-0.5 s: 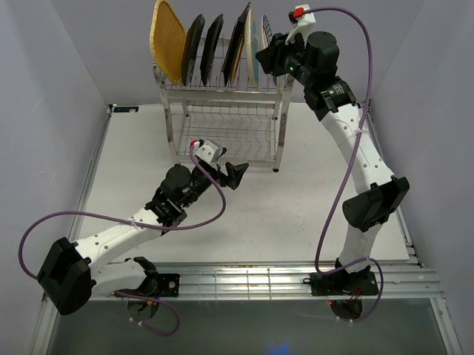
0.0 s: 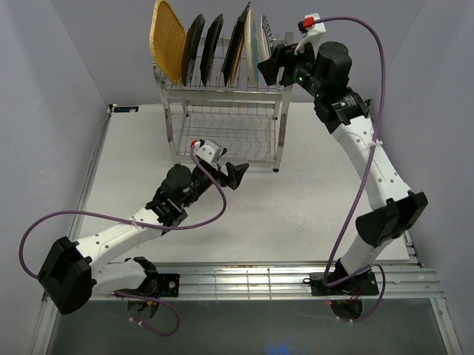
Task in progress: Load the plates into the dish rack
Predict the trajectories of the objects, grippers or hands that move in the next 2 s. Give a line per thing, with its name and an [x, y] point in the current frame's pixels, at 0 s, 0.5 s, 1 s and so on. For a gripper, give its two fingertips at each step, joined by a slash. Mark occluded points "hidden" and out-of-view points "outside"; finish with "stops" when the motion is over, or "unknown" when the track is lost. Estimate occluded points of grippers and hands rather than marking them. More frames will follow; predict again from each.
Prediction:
robot's left gripper: [227, 149]/[248, 164] [226, 149]/[247, 163] [221, 149]/[242, 162] [190, 156]/[213, 171] [184, 180]/[205, 199]
robot's right gripper: [259, 64]/[279, 59] [286, 109]/[311, 103] [299, 167]/[320, 166] [292, 182]/[312, 178] [288, 191]/[306, 183]

